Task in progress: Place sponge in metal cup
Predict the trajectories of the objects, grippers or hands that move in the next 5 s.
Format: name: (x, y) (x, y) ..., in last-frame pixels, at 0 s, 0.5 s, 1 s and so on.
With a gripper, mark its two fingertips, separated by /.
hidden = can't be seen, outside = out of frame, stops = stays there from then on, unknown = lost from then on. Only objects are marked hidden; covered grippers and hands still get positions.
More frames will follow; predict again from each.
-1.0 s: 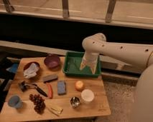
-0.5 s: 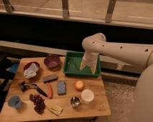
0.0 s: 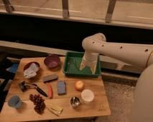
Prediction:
robot's right gripper: (82, 69)/(96, 73) (82, 69)/(96, 73) (73, 70)/(87, 72) (58, 74)/(72, 73) (57, 74)/(71, 73) (53, 76)/(66, 75) (55, 80)/(68, 79) (55, 80)/(68, 79) (56, 81)/(69, 80) (56, 83)/(69, 82) (56, 84)/(68, 84)

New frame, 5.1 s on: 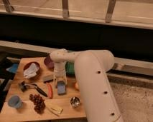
blue sponge: (62, 88) (60, 89) (62, 87) (66, 84) (72, 82) (73, 86) (74, 91) (74, 91) (76, 93) (77, 96) (76, 98)
robot's right gripper: (56, 85)/(67, 84) (61, 85)/(63, 85) (62, 83)/(63, 83) (67, 79)/(68, 79) (74, 78)/(75, 78) (74, 83)/(75, 83) (75, 86)/(76, 87) (75, 87)/(76, 87) (77, 89)/(78, 89) (77, 91)/(79, 91) (77, 94)/(78, 94)

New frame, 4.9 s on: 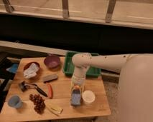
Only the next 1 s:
blue sponge: (76, 98) (76, 100) (74, 101)
robot's right gripper: (77, 93)/(78, 93) (73, 95)/(81, 96) (68, 95)/(85, 97)

